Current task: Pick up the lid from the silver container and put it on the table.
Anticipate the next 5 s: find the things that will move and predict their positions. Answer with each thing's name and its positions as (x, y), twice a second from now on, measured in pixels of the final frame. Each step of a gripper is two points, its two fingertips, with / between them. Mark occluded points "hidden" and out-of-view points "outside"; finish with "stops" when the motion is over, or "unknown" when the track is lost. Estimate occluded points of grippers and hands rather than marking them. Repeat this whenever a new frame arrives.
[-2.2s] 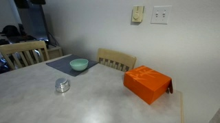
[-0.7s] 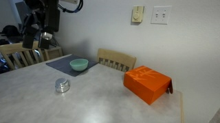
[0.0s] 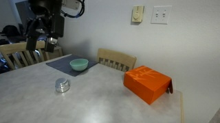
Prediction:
gripper: (50, 52)/(32, 51) (60, 60)/(42, 59) (72, 57)/(55, 56) (70, 63)/(55, 60) (64, 76)/(49, 72) (70, 78)/(56, 77) (75, 78)/(62, 77) (74, 79)/(61, 78) (71, 80)/(59, 79) (69, 81)/(57, 80) (68, 81)/(55, 80)

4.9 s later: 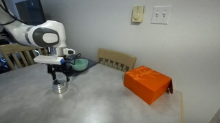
silver round lid: (58, 83) (58, 83) (58, 83) (58, 83) (58, 82) (58, 80) (64, 72) (75, 62) (84, 66) (86, 78) (87, 85)
gripper: (68, 81)/(55, 80) (66, 84)/(54, 82) (64, 86)/(53, 84) (64, 85)/(53, 84) (63, 84)/(54, 83) (63, 82)/(54, 81) (65, 73)/(55, 73) (79, 61)/(70, 60) (90, 67)/(81, 65) (91, 82)/(83, 79) (92, 89)/(85, 86)

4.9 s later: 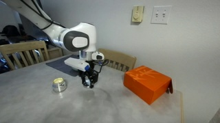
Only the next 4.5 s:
silver round lid: (87, 85) (88, 85) (89, 85) (90, 85) (91, 86) (92, 87) stops
gripper: (92, 88)/(84, 85) (93, 90)/(86, 87) (93, 90)/(86, 86) (93, 89)/(86, 85) (95, 90)/(88, 86) (96, 91)/(89, 87) (96, 92)/(89, 88) (98, 92)/(88, 87) (98, 91)/(88, 86) (96, 84)/(85, 81)

